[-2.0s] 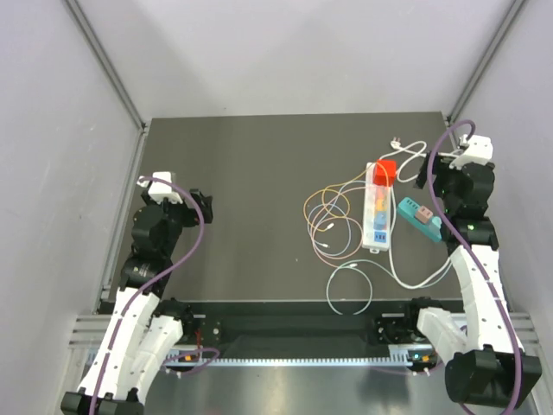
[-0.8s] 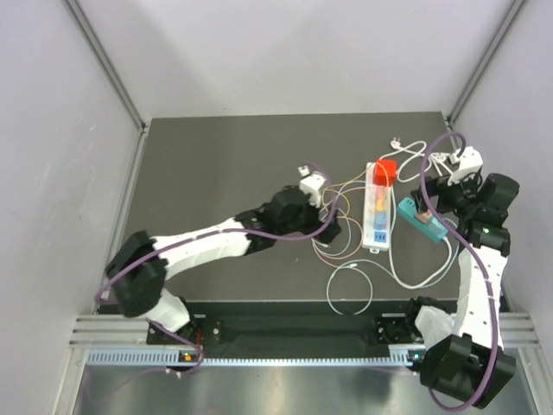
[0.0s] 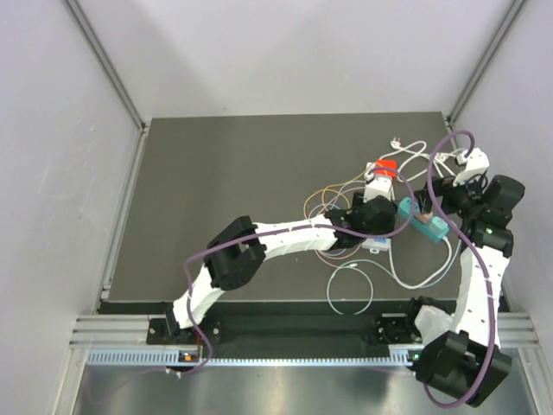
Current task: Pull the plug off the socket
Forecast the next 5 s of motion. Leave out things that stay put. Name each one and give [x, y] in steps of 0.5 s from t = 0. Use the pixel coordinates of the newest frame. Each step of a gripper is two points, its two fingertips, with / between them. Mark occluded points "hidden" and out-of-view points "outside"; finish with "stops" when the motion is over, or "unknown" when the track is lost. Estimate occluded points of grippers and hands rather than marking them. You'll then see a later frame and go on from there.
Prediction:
white power strip: [378, 207] [377, 207] [374, 206] [351, 202] [327, 201] [317, 203] [318, 206] [319, 207] [324, 211] [343, 207] [348, 204]
red cube adapter: [385, 172] [385, 172] [385, 171] [365, 169] [339, 167] [329, 169] [328, 172] [327, 173] [330, 174] [346, 172] [352, 169]
blue charger plug: hidden hidden hidden hidden hidden [309, 215] [311, 219] [312, 219] [310, 217] [266, 152] [206, 66]
yellow charger plug: hidden hidden hidden hidden hidden [313, 200] [314, 204] [316, 206] [319, 210] [337, 207] [342, 204]
pink charger plug: hidden hidden hidden hidden [327, 188] [317, 190] [319, 194] [319, 195] [322, 198] [340, 194] [346, 192]
robot's left gripper: [367, 217]/[389, 223] [368, 217]/[385, 222] [369, 217]/[378, 220] [340, 212]/[349, 215] [314, 208]/[323, 211] [304, 211]/[312, 212] [305, 216]/[313, 217] [307, 217]/[315, 218] [306, 218]/[314, 219] [287, 199]/[295, 199] [207, 64]/[218, 61]
robot's right gripper: [416, 192]/[447, 185] [418, 192]/[449, 186] [419, 192]/[450, 186] [409, 196]/[435, 190] [350, 207]/[366, 205] [331, 198]/[344, 207] [324, 188]/[334, 200] [325, 192]/[328, 196] [330, 194]/[333, 198] [348, 188]/[351, 192] [353, 187]/[357, 191]

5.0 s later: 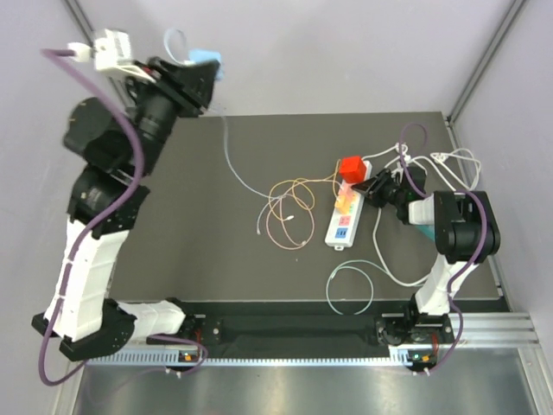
blue charger plug: [206, 66] [116, 15] hidden hidden hidden hidden [177, 170] [181, 172] [193, 176] [191, 188] [191, 188]
robot's left gripper: [206, 63]/[217, 61] [111, 11]/[122, 6] outside outside [216, 97]/[228, 95] [166, 152]/[175, 147] [173, 174]/[179, 169] [168, 168]/[187, 154] [195, 150]/[217, 140] [194, 157]/[216, 149] [248, 173]/[265, 188]

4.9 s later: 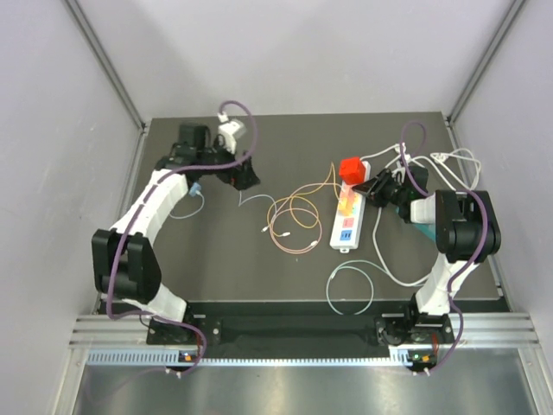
red cube adapter: [352, 170] [352, 170] [353, 170] [353, 170] [353, 170] [353, 171] [356, 164] stops
robot's left gripper: [242, 169]/[260, 181] [254, 189]/[268, 207] [258, 184]/[258, 184] [186, 137]/[186, 137] [163, 167]/[183, 159] [196, 152]/[217, 144] [300, 209]/[318, 207] [338, 206]/[359, 204] [340, 201]/[358, 201] [348, 200]/[356, 200] [339, 197]/[346, 196]
robot's right gripper: [354, 188]/[357, 192] [354, 188]/[357, 192] [355, 188]/[358, 192] [356, 188]/[359, 192] [356, 187]/[359, 192] [355, 188]/[359, 192] [359, 181]/[363, 184] stops

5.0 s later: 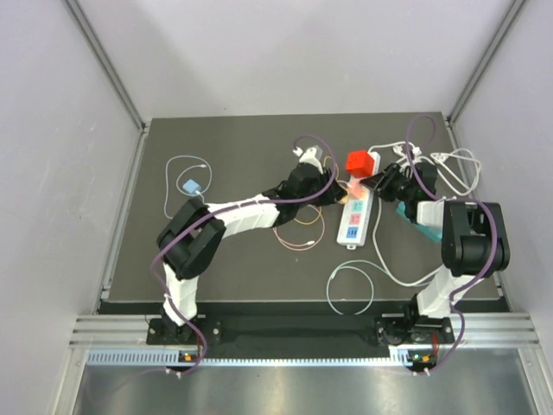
yellow charger plug: [342, 197] [347, 197] [298, 108] [204, 90] hidden hidden [190, 175] [203, 169] stops
robot's left gripper: [339, 195]/[346, 193] [345, 193]/[351, 195] [309, 105]/[318, 108] [186, 79]/[201, 79] [165, 121]/[175, 118] [176, 172]/[184, 167] [173, 178]/[190, 167] [181, 168]/[200, 156] [211, 229]/[227, 215] [228, 233]/[234, 226] [224, 215]/[224, 215]

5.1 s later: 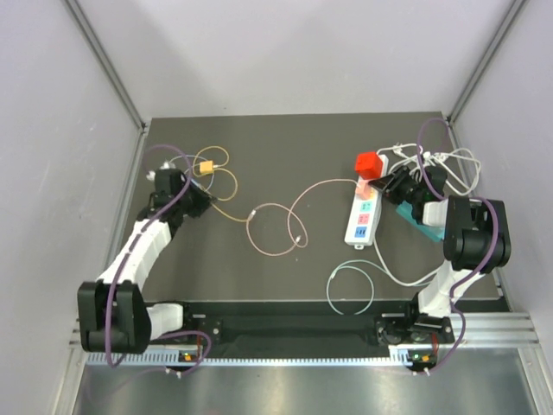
robot's left gripper: [215, 200]/[215, 200] [189, 164]/[189, 164] [183, 186]/[183, 186] [157, 176]/[168, 169] [170, 174]/[191, 162] [264, 188]/[280, 187] [326, 183]/[347, 188] [347, 184]/[369, 188] [354, 187]/[366, 189] [357, 186]/[366, 187] [352, 190]/[361, 191]

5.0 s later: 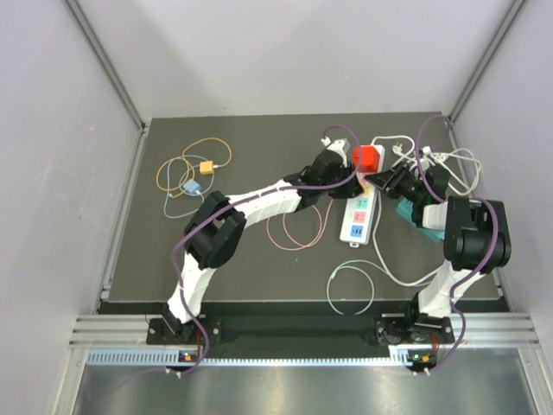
red cube adapter: [365, 158] [365, 159] [374, 157] [375, 157] [375, 157] [377, 156] [378, 156] [378, 156] [377, 156] [366, 159] [353, 161]
pink charger plug: [359, 182] [357, 182] hidden hidden hidden hidden [175, 184] [175, 184] [175, 184] hidden [175, 184]
robot's left gripper: [353, 190]/[361, 190] [344, 188]/[353, 191] [346, 176]/[355, 179] [281, 156]/[290, 157] [184, 114]/[195, 112] [180, 139]/[190, 137] [177, 183]/[188, 177] [173, 165]/[194, 150] [183, 163]/[205, 152] [282, 178]/[302, 178] [334, 170]/[357, 170]
robot's right gripper: [367, 176]/[370, 179] [363, 178]/[365, 181] [372, 177]/[375, 180] [373, 176]/[376, 180] [374, 176]/[376, 179] [375, 175]/[377, 178] [376, 174]/[379, 177] [376, 174]/[379, 177] [375, 175]/[378, 178] [366, 176]/[369, 179] [352, 183]/[355, 184]

